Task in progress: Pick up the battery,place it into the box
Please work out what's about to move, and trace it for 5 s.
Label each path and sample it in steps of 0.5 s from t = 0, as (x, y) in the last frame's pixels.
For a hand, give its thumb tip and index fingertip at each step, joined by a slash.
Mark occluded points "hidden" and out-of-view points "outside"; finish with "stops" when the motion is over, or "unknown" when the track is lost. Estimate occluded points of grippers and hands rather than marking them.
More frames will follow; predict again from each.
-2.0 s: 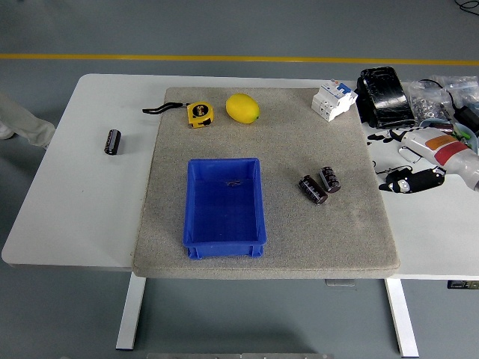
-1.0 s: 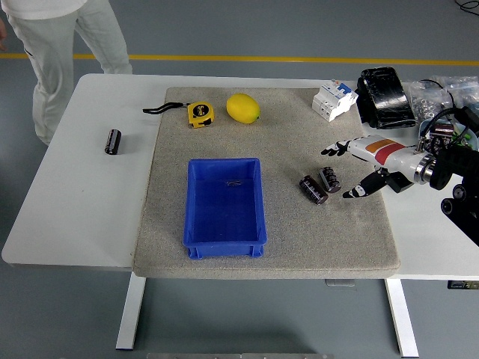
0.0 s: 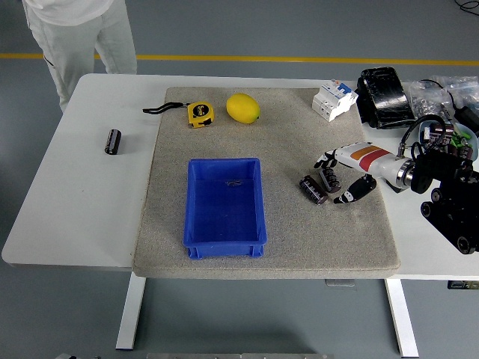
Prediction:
black cylindrical battery: (330, 179) (331, 180) (334, 182) (337, 171) (279, 156) (244, 189) (235, 220) (230, 228) (229, 230) (237, 220) (232, 227)
five-fingered robot hand: (335, 201)/(314, 166) (331, 200)/(320, 171) (332, 197)/(324, 174) (332, 188)/(326, 166) (276, 175)/(265, 151) (251, 201)/(223, 173) (263, 211)/(218, 172) (291, 205)/(247, 164) (323, 213)/(285, 179) (329, 212)/(296, 179) (326, 207)/(302, 182)

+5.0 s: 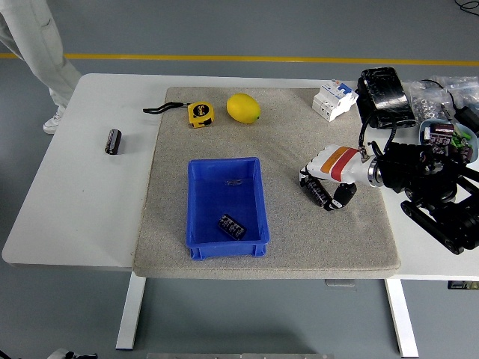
black cylindrical battery: (317, 192) (314, 178) (280, 149) (242, 172) (215, 188) stops
five-fingered robot hand: (326, 207)/(302, 182) (322, 194)/(297, 169) (288, 167)/(262, 140) (258, 186)/(225, 159) (261, 185)/(219, 145) (304, 163)/(282, 118) (379, 137)/(384, 96) (458, 128)/(433, 122) (478, 153)/(448, 150) (478, 147)/(455, 142) (478, 143)/(462, 134)

